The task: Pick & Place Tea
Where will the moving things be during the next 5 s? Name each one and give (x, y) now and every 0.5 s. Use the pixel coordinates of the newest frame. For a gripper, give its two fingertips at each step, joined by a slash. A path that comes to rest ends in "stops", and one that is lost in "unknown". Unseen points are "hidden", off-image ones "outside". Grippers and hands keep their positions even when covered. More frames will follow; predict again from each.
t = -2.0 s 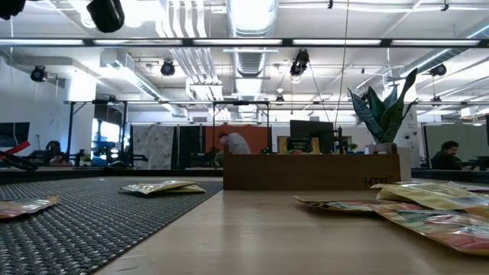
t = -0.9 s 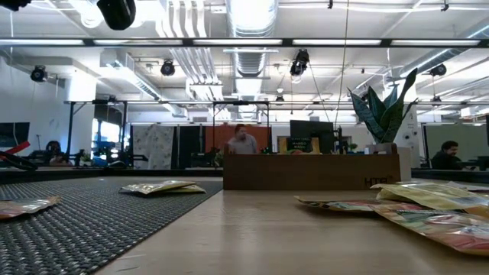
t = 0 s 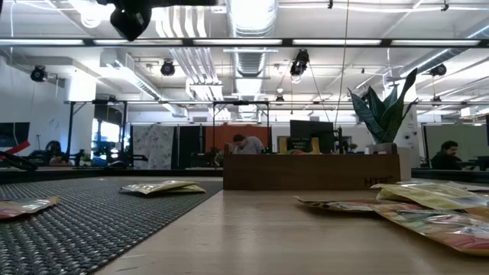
yellow-green tea packet: (185, 1) (199, 7) (210, 2) (212, 2) (212, 1) (218, 6) (230, 40) (244, 110) (246, 126) (255, 130) (257, 132)
robot's left gripper: outside (205, 12)/(205, 11) (215, 5)/(215, 4) (216, 3)/(216, 1) (216, 2)/(216, 1) (212, 19)/(212, 13) (189, 75)/(193, 63) (170, 81)/(174, 68) stops
robot's right gripper: outside outside outside outside outside outside (241, 33)/(241, 33) (254, 112)/(254, 112) (258, 123)/(258, 123) (273, 130)/(273, 130) (271, 131)/(271, 131)

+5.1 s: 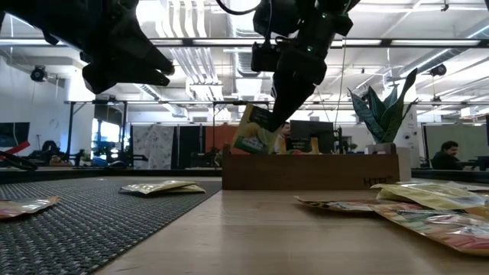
yellow-green tea packet: (257, 132) (259, 142) (255, 146) (253, 154) (253, 159) stops
robot's left gripper: (169, 80)/(173, 68) (168, 80)/(173, 68) (167, 84)/(171, 72) (167, 84)/(171, 73) (172, 100)/(178, 85) (187, 127)/(194, 117) (216, 143)/(216, 142) (228, 172)/(228, 172) (225, 182)/(225, 182) (229, 180)/(229, 180) (239, 189)/(239, 189)
robot's right gripper: (270, 130)/(270, 130) (266, 140)/(266, 140) (263, 143)/(263, 143) (257, 142)/(259, 143) (248, 109)/(254, 114) (255, 119)/(261, 123) (256, 130)/(256, 130) (260, 132)/(260, 132) (262, 131)/(263, 132) (269, 141)/(278, 149) (276, 156)/(287, 163)

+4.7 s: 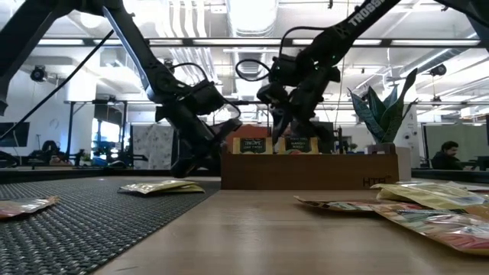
pale green tea packet: hidden hidden hidden hidden hidden hidden hidden hidden hidden (246, 103) (234, 92)
robot's left gripper: (231, 180)/(231, 180) (243, 185)/(243, 185) (250, 187)/(250, 187) (245, 194)/(245, 194) (244, 193)/(244, 193) (247, 192)/(247, 192) (251, 199)/(251, 199) (251, 178)/(251, 178) (220, 136)/(220, 136) (202, 107)/(202, 107) (223, 102)/(223, 102)
robot's right gripper: (272, 146)/(282, 154) (286, 168)/(298, 175) (285, 175)/(297, 183) (277, 169)/(289, 178) (282, 174)/(294, 182) (277, 175)/(288, 185) (271, 170)/(279, 177) (275, 169)/(275, 169) (273, 126)/(273, 126) (250, 97)/(250, 97) (246, 89)/(246, 89)

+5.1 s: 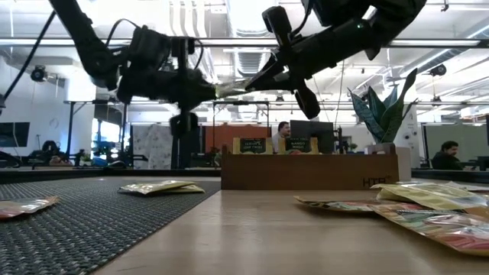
pale green tea packet: (233, 89) (240, 95) (258, 126) (250, 144) (256, 149) (253, 149) (250, 148) stops
wooden tea box: (309, 171) (309, 171) (309, 171) (309, 171) (306, 171) (302, 171) (299, 171) stops
mango tea packet: (298, 158) (298, 158) (298, 158) (298, 158) (293, 159) (291, 160) (288, 162) stops
shiny yellow tea packets: (161, 188) (161, 188) (161, 188) (161, 188) (158, 188) (155, 188) (152, 187) stops
orange tea packet: (19, 208) (19, 208) (19, 208) (19, 208) (16, 208) (13, 207) (11, 207) stops
robot's left gripper: (229, 93)/(229, 93) (230, 96)/(230, 96) (226, 108)/(226, 108) (224, 110)/(224, 110) (223, 113)/(223, 113) (223, 113)/(223, 113) (222, 116)/(222, 116) (211, 114)/(211, 114) (190, 133)/(190, 133) stops
robot's right gripper: (246, 90)/(246, 90) (252, 99)/(252, 99) (268, 121)/(268, 121) (257, 137)/(257, 137) (268, 148)/(268, 148) (252, 152)/(259, 157) (253, 138)/(260, 142) (252, 129)/(256, 134) (237, 119)/(241, 129) (239, 130)/(243, 142) (240, 139)/(240, 139)

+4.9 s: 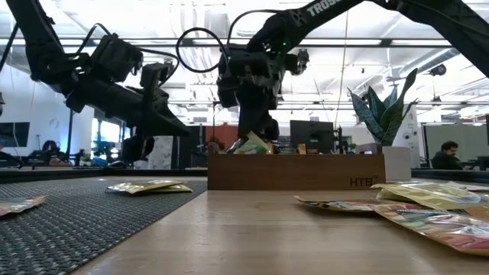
pale green tea packet: (250, 150) (243, 133) (241, 139) (241, 153) (241, 158) (241, 160) stops
robot's right gripper: (240, 137)/(241, 139) (243, 115)/(243, 115) (242, 126)/(242, 126) (248, 141)/(248, 141) (244, 139)/(244, 139) (244, 145)/(244, 145) (245, 141)/(245, 141) (251, 142)/(254, 145) (251, 124)/(255, 131) (252, 129)/(254, 133) (249, 139)/(253, 143)

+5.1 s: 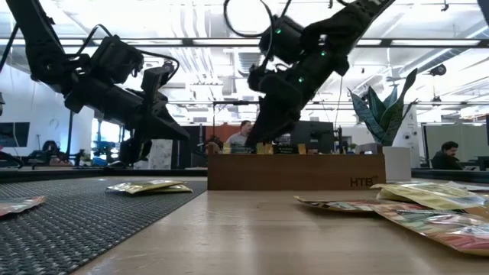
yellow-green tea packet: (244, 162) (244, 162) (244, 162) (244, 162) (244, 162) (244, 162) (250, 162) (258, 162) (264, 162) (269, 162) (269, 162)
pale green tea packet: (244, 162) (244, 162) (244, 162) (244, 162) (244, 162) (244, 162) (250, 162) (258, 162) (264, 162) (269, 162) (269, 162)
wooden tea box: (296, 171) (296, 171) (296, 171) (296, 171) (296, 171) (296, 171) (305, 171) (314, 171) (322, 171) (329, 171) (329, 171)
mango tea packet: (286, 163) (286, 163) (286, 163) (286, 163) (286, 163) (286, 163) (293, 163) (300, 163) (307, 163) (313, 163) (313, 163)
shiny yellow tea packets: (149, 187) (149, 187) (149, 187) (149, 187) (149, 187) (149, 187) (154, 188) (158, 188) stops
robot's left gripper: (189, 137)/(189, 137) (187, 139)/(187, 139) (187, 140)/(187, 140) (139, 171)/(139, 171) (129, 175)/(138, 170) (140, 182)/(153, 175) (138, 183)/(151, 176) (159, 183)/(171, 175) (148, 188)/(160, 182) (157, 176)/(168, 168) (151, 177)/(162, 168)
robot's right gripper: (246, 146)/(250, 150) (249, 162)/(250, 167) (233, 145)/(234, 149) (235, 123)/(238, 126) (242, 130)/(244, 131) (250, 137)/(251, 138) (245, 135)/(246, 136) (245, 135)/(246, 136) (231, 124)/(234, 129) (201, 105)/(209, 117) (181, 132)/(191, 145)

